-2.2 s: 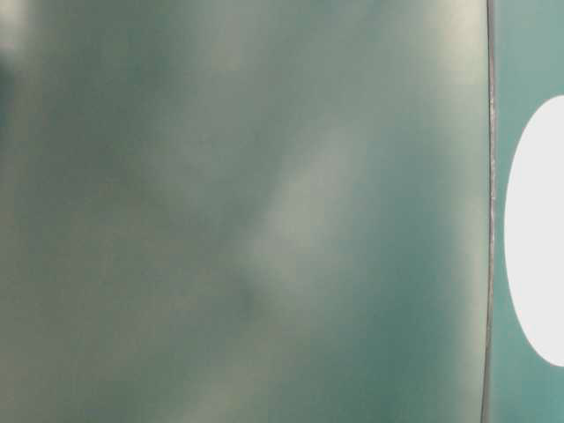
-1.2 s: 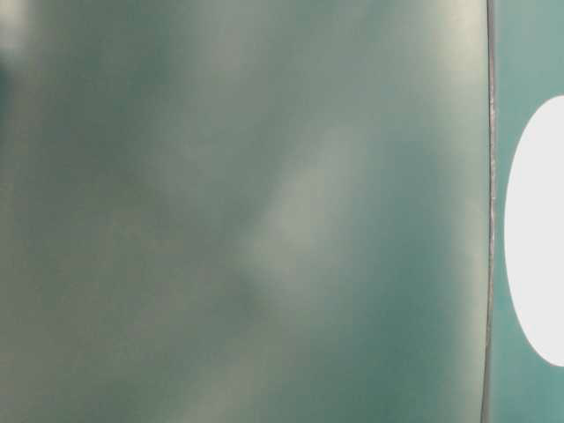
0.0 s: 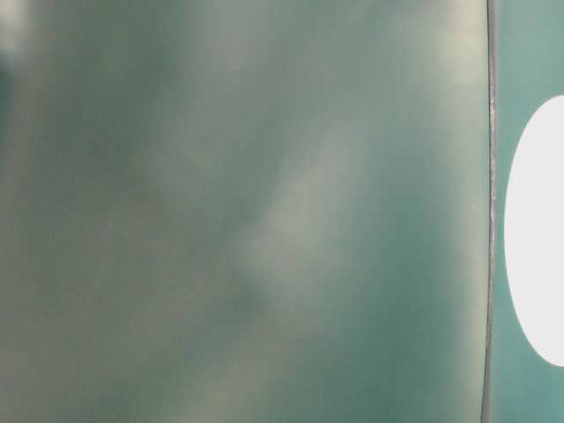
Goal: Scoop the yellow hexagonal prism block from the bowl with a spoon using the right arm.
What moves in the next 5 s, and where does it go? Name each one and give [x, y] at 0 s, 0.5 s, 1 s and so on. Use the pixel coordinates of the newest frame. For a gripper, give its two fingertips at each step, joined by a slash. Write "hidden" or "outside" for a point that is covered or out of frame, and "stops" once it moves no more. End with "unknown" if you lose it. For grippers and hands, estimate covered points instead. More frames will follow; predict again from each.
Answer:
red spoon: hidden hidden hidden hidden hidden hidden hidden [553, 26] [508, 49] [499, 79] [501, 110]
robot's right gripper: outside outside outside outside outside outside outside outside outside [428, 27]/[433, 38] [425, 78]/[434, 80]

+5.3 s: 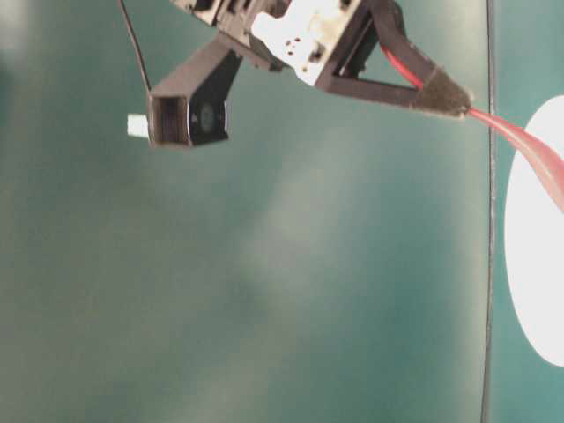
red spoon: [502, 129] [519, 139] [535, 150] [551, 160] [528, 215] [456, 226] [465, 171] [502, 140] [536, 145] [543, 183] [522, 220]
robot's right gripper: [458, 104]/[462, 103] [473, 105]/[472, 103] [533, 104]/[523, 100] [538, 165]/[526, 157] [506, 223]/[496, 209] [402, 227]/[403, 216] [412, 164]/[412, 158] [454, 139]/[452, 131] [520, 147]/[510, 137] [523, 186]/[511, 174] [496, 228]/[487, 211]

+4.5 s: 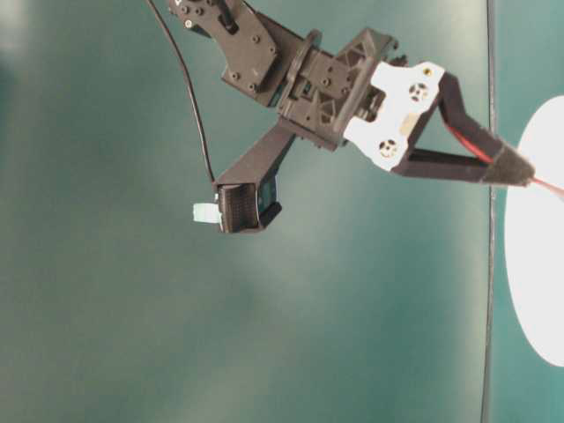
red spoon: [543, 184] [521, 220] [495, 237] [480, 241] [474, 236] [484, 236] [503, 237] [513, 238] [471, 221] [382, 209] [362, 210]
yellow hexagonal block: hidden hidden [530, 334] [529, 337] [526, 341] [534, 336] [550, 326] [557, 323] [501, 304] [391, 283] [368, 281]
robot's right gripper: [522, 189]/[510, 176] [494, 229]/[485, 212] [447, 242]/[444, 225] [433, 232]/[432, 216] [429, 229]/[429, 213] [440, 230]/[439, 214] [471, 231]/[465, 215] [472, 232]/[467, 216] [439, 204]/[437, 193] [341, 174]/[350, 169] [335, 174]/[345, 169]

